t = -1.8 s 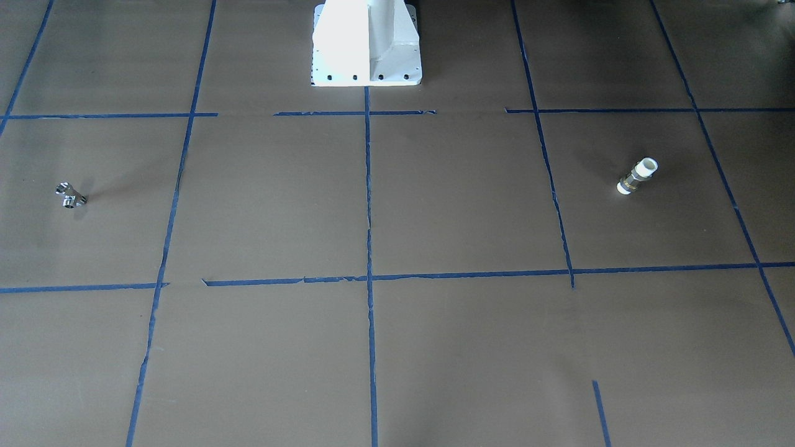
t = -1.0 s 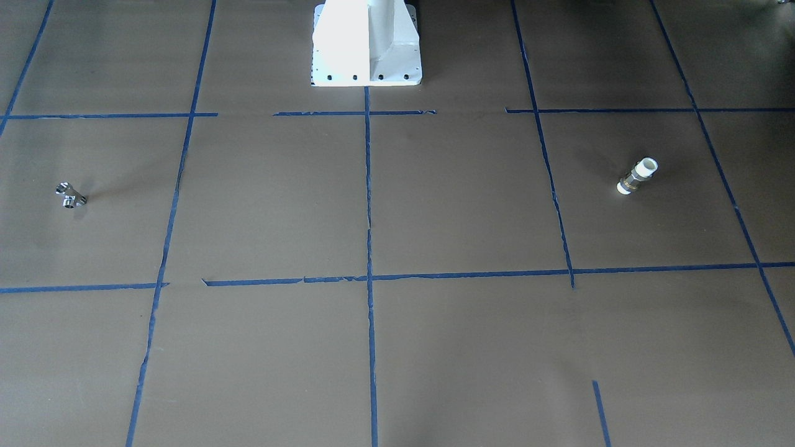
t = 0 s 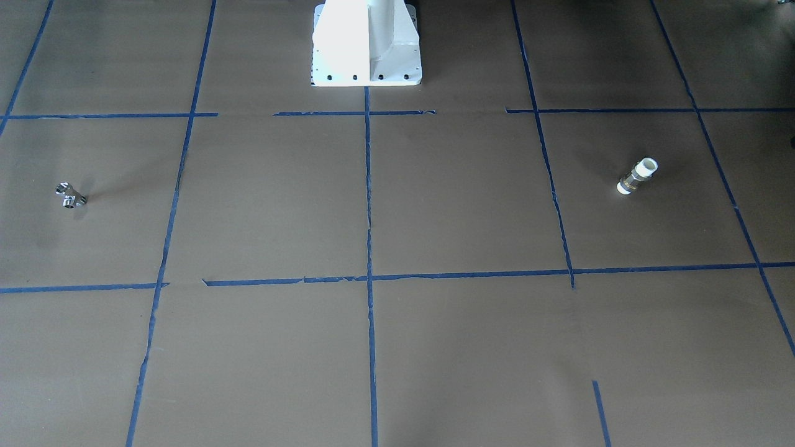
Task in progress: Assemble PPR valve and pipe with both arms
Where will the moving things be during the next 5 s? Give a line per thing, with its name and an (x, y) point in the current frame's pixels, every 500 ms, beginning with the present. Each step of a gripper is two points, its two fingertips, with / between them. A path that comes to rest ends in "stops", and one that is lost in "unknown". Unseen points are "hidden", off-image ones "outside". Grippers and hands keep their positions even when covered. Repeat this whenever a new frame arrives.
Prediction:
white PPR pipe fitting: (637, 176) (637, 176) (637, 176) (637, 176) (637, 176) (637, 176) (637, 176) (630, 173) (619, 172) (608, 170) (539, 175)
robot's left gripper: outside/(787, 149) (774, 173)/(730, 157) (700, 172)/(658, 163) (673, 176)/(630, 173) (670, 176)/(627, 174) (666, 175)/(626, 173) (658, 175)/(628, 173) (644, 172)/(629, 170) (638, 168)/(623, 166) (614, 169)/(598, 167) (524, 165)/(508, 162)

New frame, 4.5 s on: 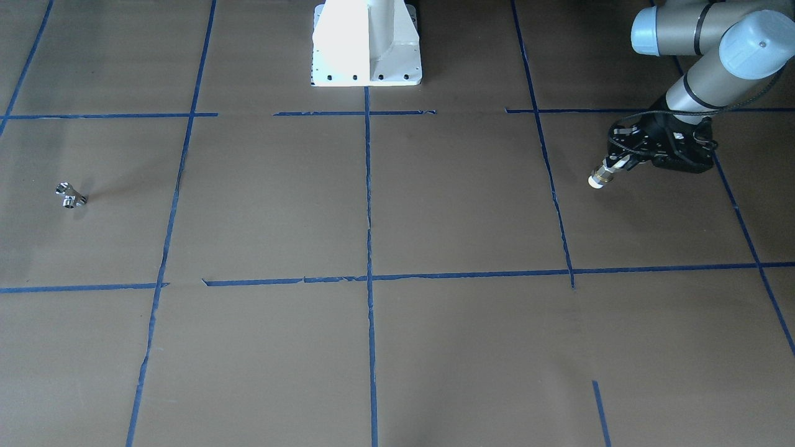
white PPR pipe fitting: (607, 170) (534, 175) (461, 180) (388, 185) (373, 190) (365, 194) stops
robot's left gripper: (610, 170)/(594, 167) (517, 164)/(502, 162) (445, 166)/(429, 165) (396, 181)/(379, 180) (373, 191)/(355, 191) (373, 193)/(356, 193) (377, 194)/(360, 194) (379, 194)/(356, 194) (386, 190)/(343, 188) (394, 172)/(349, 168) (400, 171)/(355, 168)
robot's right gripper: outside outside outside outside outside outside outside outside outside (20, 175)/outside (84, 188)/(40, 192)

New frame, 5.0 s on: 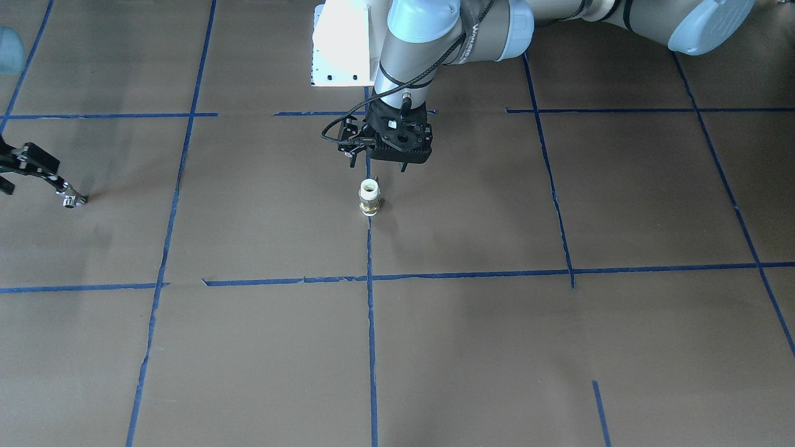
chrome metal valve: (71, 195) (72, 195) (73, 195) (85, 195) (123, 194) (231, 181) (341, 168) (354, 172) (361, 176) (367, 179) (367, 180)
robot's left gripper: (401, 172)/(355, 168) (404, 172)/(359, 168) (404, 172)/(358, 168) (404, 172)/(358, 168) (410, 167)/(365, 162) (436, 162)/(391, 157) (465, 161)/(422, 159) stops
robot's right gripper: (85, 188)/(42, 192) (95, 192)/(52, 195) (98, 199)/(65, 202) (92, 200)/(79, 201) (136, 199)/(123, 200) (266, 191)/(254, 190) (351, 175)/(338, 173) (371, 180)/(358, 177) stops

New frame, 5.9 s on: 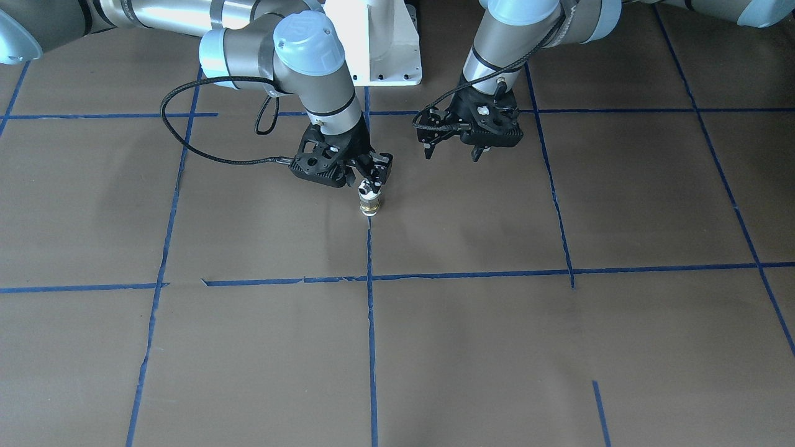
robot's left gripper: (471, 160)/(428, 158) (470, 160)/(428, 157) (481, 159)/(437, 155) (560, 167)/(515, 161) (683, 171)/(636, 159) (789, 180)/(739, 165) outside/(785, 162) outside/(788, 150) outside/(788, 142) outside outside
robot's right gripper: (378, 187)/(355, 181) (385, 187)/(350, 178) (362, 179)/(319, 169) (241, 150)/(199, 143) (82, 146)/(32, 145) outside outside outside outside outside outside

